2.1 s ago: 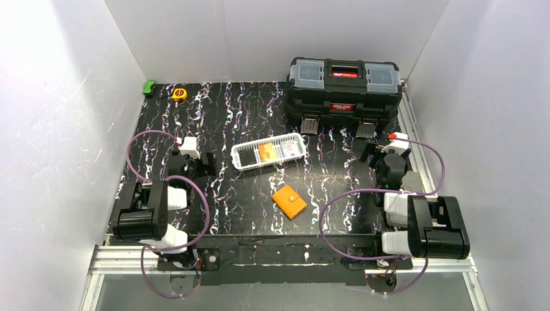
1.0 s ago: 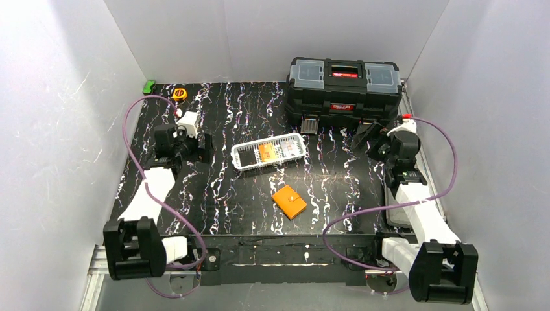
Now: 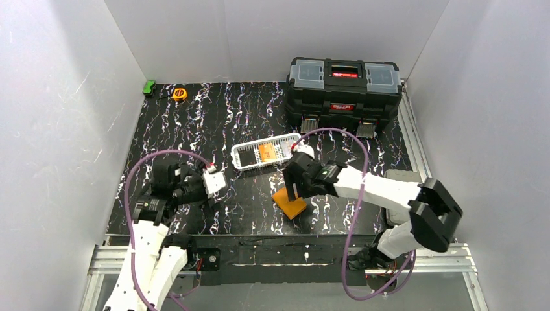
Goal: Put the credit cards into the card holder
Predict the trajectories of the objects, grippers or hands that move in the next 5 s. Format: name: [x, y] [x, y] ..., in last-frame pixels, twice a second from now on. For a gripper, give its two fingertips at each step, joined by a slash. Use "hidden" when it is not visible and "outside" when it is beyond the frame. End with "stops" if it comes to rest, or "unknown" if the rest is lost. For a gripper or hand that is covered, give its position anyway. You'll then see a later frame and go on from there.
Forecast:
orange card holder: [290, 202] [290, 202] [290, 202] [286, 201] [281, 200] [278, 200] [278, 200] [277, 199] [276, 197] [274, 195] [273, 193]
left gripper: [206, 179]/[210, 204] [225, 184]/[222, 207] [235, 182]/[230, 205] [238, 180]/[233, 203] [243, 180]/[238, 203] [258, 184]/[250, 207] [272, 181]/[265, 206] [272, 188]/[265, 209] [273, 192]/[271, 210] [272, 191]/[271, 206] [270, 190]/[266, 202]
right gripper: [291, 200]/[299, 196] [286, 204]/[294, 200] [287, 204]/[295, 202] [296, 205]/[302, 206] [299, 206]/[306, 212] [296, 207]/[305, 212] [294, 208]/[303, 213] [292, 207]/[301, 212] [291, 205]/[300, 210] [286, 202]/[295, 205] [280, 199]/[288, 200]

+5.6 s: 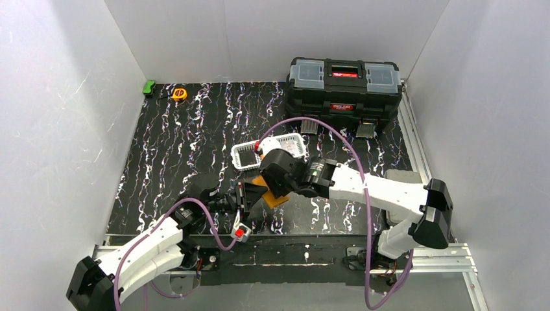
orange card holder: [271, 192] hidden hidden hidden [269, 187] [272, 186] [272, 186] [272, 186] [272, 186] [273, 187] [282, 195]
right gripper: [272, 195]/[280, 193] [259, 200]/[268, 202] [254, 204]/[263, 206] [256, 197]/[264, 200] [264, 185]/[271, 189] [279, 177]/[285, 183] [288, 177]/[294, 183] [285, 180]/[289, 183] [284, 176]/[288, 180] [284, 174]/[289, 179] [284, 181]/[289, 184]

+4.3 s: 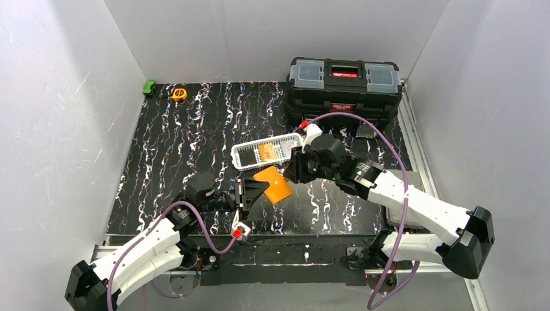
orange card holder: [272, 186] [273, 190] [295, 202] [282, 211] [268, 220] [287, 223] [287, 217] [289, 217] [288, 218] [287, 216] [287, 214]
left gripper: [270, 184]/[264, 191] [267, 190]/[263, 196] [262, 194]/[255, 209] [255, 197]/[250, 215] [249, 200]/[245, 219] [261, 202]/[253, 218] [277, 197]/[269, 216] [283, 209]/[273, 222] [282, 212]/[273, 223] stops
right gripper: [284, 174]/[288, 179] [285, 174]/[290, 179] [283, 189]/[289, 191] [289, 200]/[294, 202] [295, 210]/[300, 212] [296, 205]/[301, 206] [287, 197]/[293, 199] [288, 198]/[293, 199] [285, 198]/[290, 199] [286, 197]/[290, 198] [291, 194]/[296, 195]

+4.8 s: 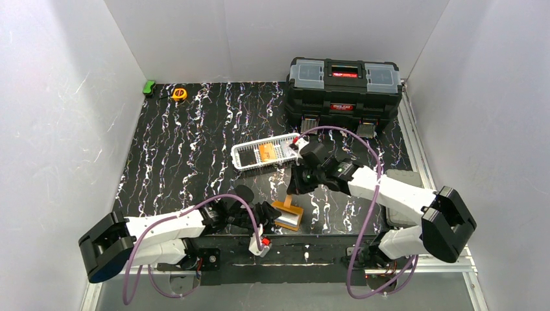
left gripper: [281, 213]/[273, 225] [280, 216]/[275, 226] [278, 215]/[273, 225] [276, 213]/[272, 225] [275, 210]/[271, 225] [280, 209]/[276, 221] [286, 210]/[282, 221] [289, 212]/[283, 223] [290, 214]/[284, 226] [295, 216]/[286, 227] [300, 214]/[290, 227]
right gripper: [287, 193]/[292, 194] [296, 195]/[300, 197] [302, 197]/[306, 198] [305, 201]/[309, 201] [308, 204]/[312, 205] [305, 204]/[310, 205] [306, 207]/[311, 208] [305, 204]/[312, 207] [307, 201]/[315, 203] [307, 197]/[317, 200] [307, 188]/[319, 191]

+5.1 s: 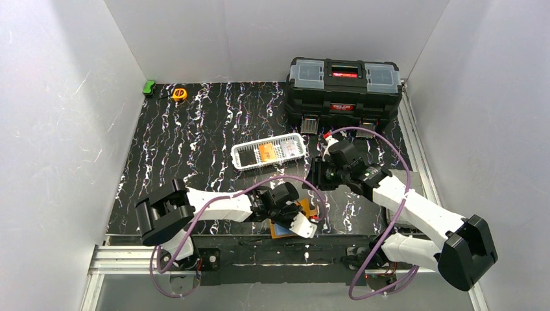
orange card holder: [291, 219] [292, 220] [291, 220] [286, 221] [282, 222] [283, 221] [281, 222] [277, 223] stops
left gripper: [301, 214]/[291, 227] [302, 213]/[293, 227] [302, 213]/[293, 227] [296, 213]/[290, 226] [291, 212]/[287, 225] [292, 214]/[287, 225] [287, 211]/[286, 226] [281, 203]/[281, 220] [270, 181]/[266, 196] [259, 158]/[250, 171] [248, 134]/[235, 146]
right gripper: [308, 186]/[320, 189] [307, 192]/[317, 195] [306, 198]/[315, 200] [308, 204]/[315, 204] [309, 210]/[315, 209] [309, 209]/[315, 209] [308, 208]/[313, 208] [305, 206]/[311, 206] [291, 183]/[300, 183] [276, 158]/[287, 158] [261, 132]/[274, 133]

